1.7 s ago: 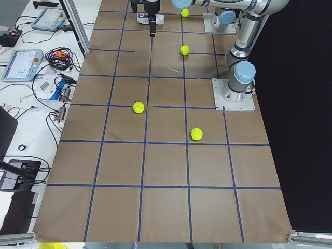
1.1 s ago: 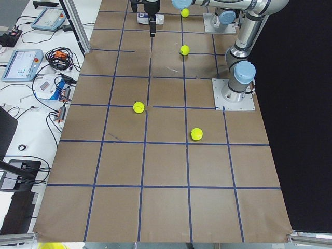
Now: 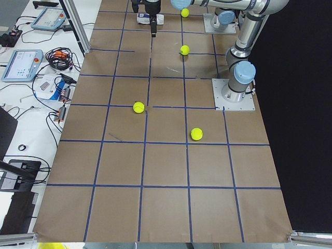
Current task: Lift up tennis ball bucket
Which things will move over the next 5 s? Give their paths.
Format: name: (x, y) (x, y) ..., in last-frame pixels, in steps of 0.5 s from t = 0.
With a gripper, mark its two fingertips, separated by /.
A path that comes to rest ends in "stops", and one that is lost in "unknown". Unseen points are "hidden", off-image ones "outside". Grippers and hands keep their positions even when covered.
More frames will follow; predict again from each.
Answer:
white tennis ball can: (150, 19) (150, 19) (150, 19) (150, 19) (150, 19) (149, 18) (147, 18) (140, 25) (132, 33) (130, 39) (130, 44)
robot's right gripper: outside (150, 7)/(150, 1) (148, 16)/(149, 10) (147, 21)/(148, 15) (147, 23)/(148, 17) (147, 22)/(147, 17) (143, 22)/(142, 17) (139, 26)/(134, 22) (134, 37)/(127, 33) (133, 43)/(125, 41) (134, 47)/(126, 45)

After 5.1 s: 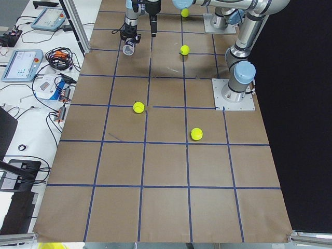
white tennis ball can: (130, 45) (130, 46) (131, 47) (132, 49) (132, 47) (132, 46) (132, 45) (131, 43) hidden hidden (123, 39)
robot's left gripper: (154, 37)/(153, 25) (153, 38)/(152, 26) (149, 44)/(147, 32) (136, 54)/(134, 41) (131, 57)/(129, 43) (130, 54)/(128, 41) (132, 55)/(130, 42) (131, 52)/(129, 43) (128, 36)/(128, 35) (123, 26)/(123, 25) (121, 27)/(121, 26)
robot's right gripper: (134, 47)/(126, 45) (137, 47)/(126, 44) (132, 35)/(120, 30) (133, 15)/(125, 7) outside outside outside outside stops

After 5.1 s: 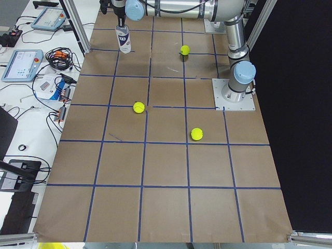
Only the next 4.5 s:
white tennis ball can: (123, 39) (125, 43) (127, 46) (128, 49) (127, 52) stops
robot's left gripper: (123, 28)/(123, 27) (127, 31)/(127, 31) (129, 34)/(129, 34) (130, 36)/(131, 35) (130, 33)/(132, 30) (136, 25)/(141, 18) (146, 29)/(148, 20) (159, 36)/(159, 25) (158, 36)/(158, 25) (157, 37)/(156, 27)

